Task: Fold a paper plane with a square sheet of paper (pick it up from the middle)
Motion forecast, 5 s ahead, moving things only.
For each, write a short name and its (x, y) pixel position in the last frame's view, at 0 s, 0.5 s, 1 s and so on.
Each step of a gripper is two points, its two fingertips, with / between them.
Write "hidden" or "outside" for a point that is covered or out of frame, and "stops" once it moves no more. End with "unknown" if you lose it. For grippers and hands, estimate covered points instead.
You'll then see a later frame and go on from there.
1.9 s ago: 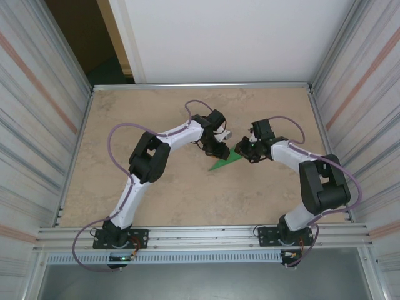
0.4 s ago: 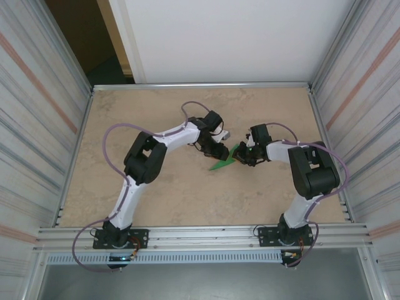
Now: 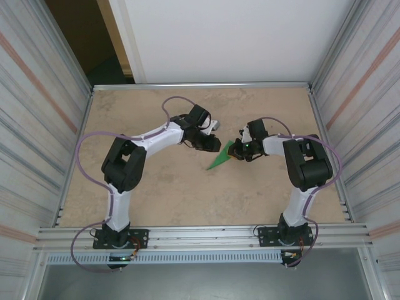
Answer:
robot's left gripper: (215, 150)/(219, 150) (222, 161)/(223, 161) (220, 165)/(221, 165) (219, 165)/(221, 165) (219, 165)/(221, 165) (219, 164)/(221, 164) (217, 165)/(219, 165) (214, 166)/(216, 166) (211, 166)/(213, 166) (213, 165)/(215, 165) (209, 169)/(212, 170)

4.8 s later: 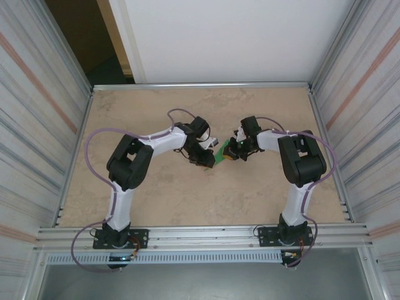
robot's left gripper: (211, 168)/(213, 168) (209, 169)/(211, 170) (210, 167)/(212, 167) (217, 162)/(218, 162) (208, 169)/(208, 169) (207, 161)/(207, 161) (211, 165)/(211, 165) (210, 165)/(211, 165) (213, 159)/(213, 159) (210, 163)/(210, 163) (210, 163)/(210, 163)

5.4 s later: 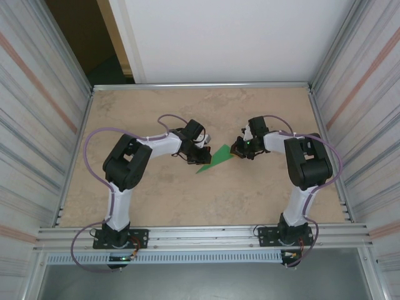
green paper plane: (220, 156) (220, 156) (220, 156) (220, 156) (220, 156) (220, 156) (220, 156) (220, 157) (217, 152) (201, 148) (196, 150)
robot's left gripper: (209, 164)/(210, 164) (210, 164)/(210, 164) (210, 164)/(210, 164) (210, 164)/(210, 164) (204, 145)/(212, 144) (169, 152)/(185, 147) (167, 151)/(184, 147) (167, 151)/(184, 148) (161, 154)/(178, 148) (154, 153)/(168, 144) (166, 156)/(177, 148)
robot's right gripper: (231, 152)/(231, 153) (221, 144)/(221, 144) (220, 156)/(220, 156) (243, 151)/(243, 151) (240, 141)/(248, 145) (217, 147)/(229, 155) (218, 153)/(227, 160) (220, 155)/(226, 160) (224, 154)/(224, 154) (200, 135)/(200, 135) (205, 150)/(205, 150)

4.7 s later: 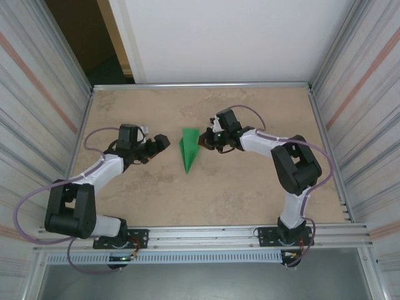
green paper plane: (189, 147) (201, 152) (203, 153) (205, 154) (205, 153) stops
robot's left gripper: (157, 153)/(169, 144) (178, 160)/(187, 154) (191, 154)/(197, 151) (196, 152)/(202, 150) (196, 155)/(199, 154) (193, 152)/(194, 152) stops
robot's right gripper: (198, 143)/(198, 143) (209, 149)/(209, 149) (211, 153)/(211, 153) (211, 153)/(211, 153) (212, 153)/(212, 153) (215, 151)/(215, 151) (217, 151)/(218, 152) (206, 147)/(214, 150) (200, 154)/(209, 156) (201, 155)/(211, 157) (194, 157)/(202, 158)

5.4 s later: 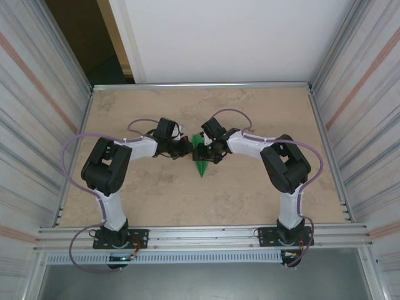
green paper plane: (202, 152) (202, 152) (205, 145) (211, 136) (218, 127) stops
robot's left gripper: (194, 151)/(194, 151) (194, 151)/(194, 151) (189, 148)/(192, 146) (161, 143)/(173, 136) (159, 147)/(173, 140) (160, 148)/(173, 141) (160, 148)/(173, 141) (160, 148)/(173, 141) (159, 147)/(173, 140) (146, 137)/(164, 129) (104, 148)/(125, 138)
robot's right gripper: (195, 159)/(203, 159) (199, 159)/(204, 159) (202, 158)/(203, 158) (215, 135)/(216, 135) (218, 136)/(220, 136) (217, 137)/(221, 137) (215, 136)/(222, 135) (214, 135)/(222, 134) (214, 131)/(222, 131) (227, 117)/(241, 119) (287, 135)/(308, 147)

